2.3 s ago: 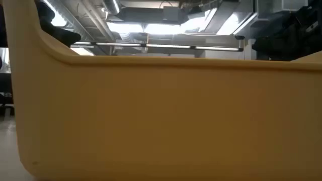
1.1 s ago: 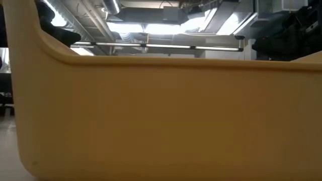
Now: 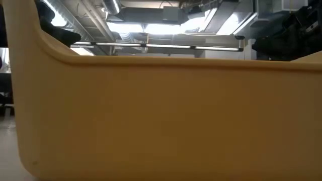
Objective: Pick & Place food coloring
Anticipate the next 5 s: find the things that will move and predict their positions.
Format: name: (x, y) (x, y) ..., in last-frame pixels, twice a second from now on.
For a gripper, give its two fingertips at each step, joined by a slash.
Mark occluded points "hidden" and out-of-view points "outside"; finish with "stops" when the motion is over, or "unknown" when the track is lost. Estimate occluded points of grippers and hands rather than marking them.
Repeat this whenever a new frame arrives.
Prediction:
robot's left gripper: (79, 37)/(79, 37) (79, 37)/(79, 37) (79, 37)/(79, 37) (79, 37)/(79, 37) (83, 39)/(83, 39) (84, 40)/(84, 40) stops
robot's right gripper: (253, 47)/(251, 49) (253, 47)/(251, 49) (253, 47)/(251, 49) (253, 47)/(251, 49) (253, 46)/(251, 49) (253, 46)/(251, 48) (252, 44)/(250, 46) (256, 32)/(255, 35) (241, 42)/(244, 49) (237, 72)/(241, 75) (230, 87)/(233, 89)

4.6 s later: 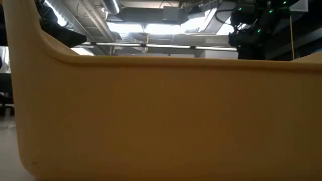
robot's right gripper: (234, 74)/(238, 78) (228, 90)/(231, 92) (224, 96)/(228, 97) (226, 91)/(229, 91) (243, 66)/(246, 70) (260, 79)/(263, 84) (263, 98)/(268, 99) (258, 113)/(263, 111) (263, 118)/(266, 116) (263, 117)/(264, 116) (260, 105)/(261, 105)

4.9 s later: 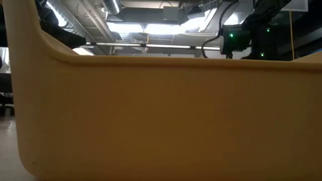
yellow plastic bin: (164, 113) (164, 113) (164, 113) (164, 113) (164, 113) (164, 113) (166, 113) (169, 114) (176, 114) (183, 114) (183, 114)
dark food coloring bottle: hidden hidden (248, 20) (238, 3) (260, 6) (233, 39) hidden hidden hidden hidden hidden
robot's right gripper: (262, 111)/(263, 111) (244, 64)/(244, 66) (252, 20)/(248, 25) (246, 0)/(238, 8) (269, 14)/(253, 23) (237, 64)/(228, 68) (234, 95)/(228, 98) (249, 125)/(243, 124) (244, 124)/(238, 123) (243, 92)/(236, 95) (245, 29)/(240, 36)

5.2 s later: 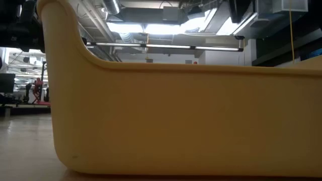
robot's right gripper: (243, 19)/(238, 26) outside outside (289, 30)/(280, 38) (285, 69)/(277, 76) (281, 93)/(275, 97) (273, 111)/(268, 112) (277, 123)/(271, 122) (275, 123)/(272, 122) (274, 118)/(272, 118) (245, 45)/(242, 49)

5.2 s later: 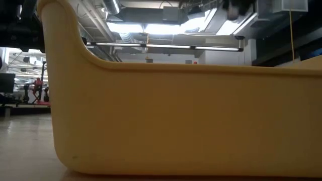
yellow plastic bin: (183, 114) (183, 114) (183, 114) (183, 114) (183, 114) (183, 114) (183, 114) (185, 114) (188, 114) stops
red food coloring bottle: (233, 7) hidden (259, 38) hidden hidden hidden hidden hidden hidden hidden hidden
robot's right gripper: (236, 5)/(232, 12) outside (255, 15)/(246, 27) (263, 107)/(253, 107) (252, 128)/(244, 125) (266, 140)/(257, 135) (269, 141)/(258, 135) (274, 135)/(259, 128) (262, 100)/(250, 98) (278, 5)/(266, 17) outside

